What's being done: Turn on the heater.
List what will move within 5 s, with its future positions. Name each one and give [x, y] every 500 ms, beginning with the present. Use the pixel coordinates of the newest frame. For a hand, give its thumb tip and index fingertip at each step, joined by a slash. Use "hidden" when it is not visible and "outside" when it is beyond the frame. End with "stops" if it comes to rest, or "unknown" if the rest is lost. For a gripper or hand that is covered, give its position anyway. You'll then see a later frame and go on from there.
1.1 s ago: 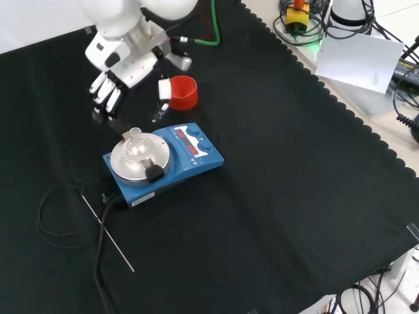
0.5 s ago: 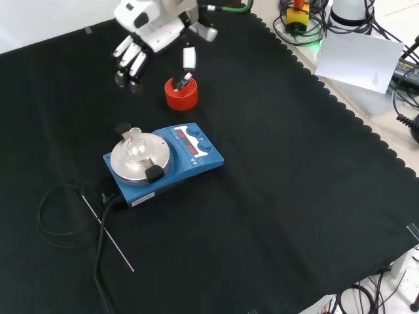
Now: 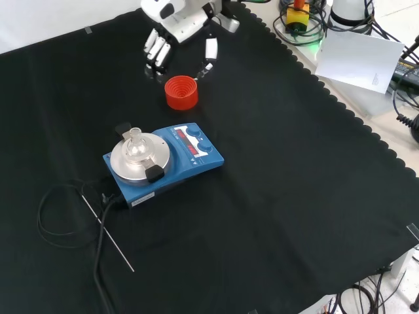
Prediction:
white five-fingered robot hand: [197, 78]/[161, 79] [224, 91]/[191, 97] [240, 104]/[211, 112] [231, 104]/[203, 114] [227, 104]/[200, 117] [226, 109]/[199, 123] [226, 112]/[200, 128] [226, 115]/[200, 133] [225, 118]/[201, 137] stops

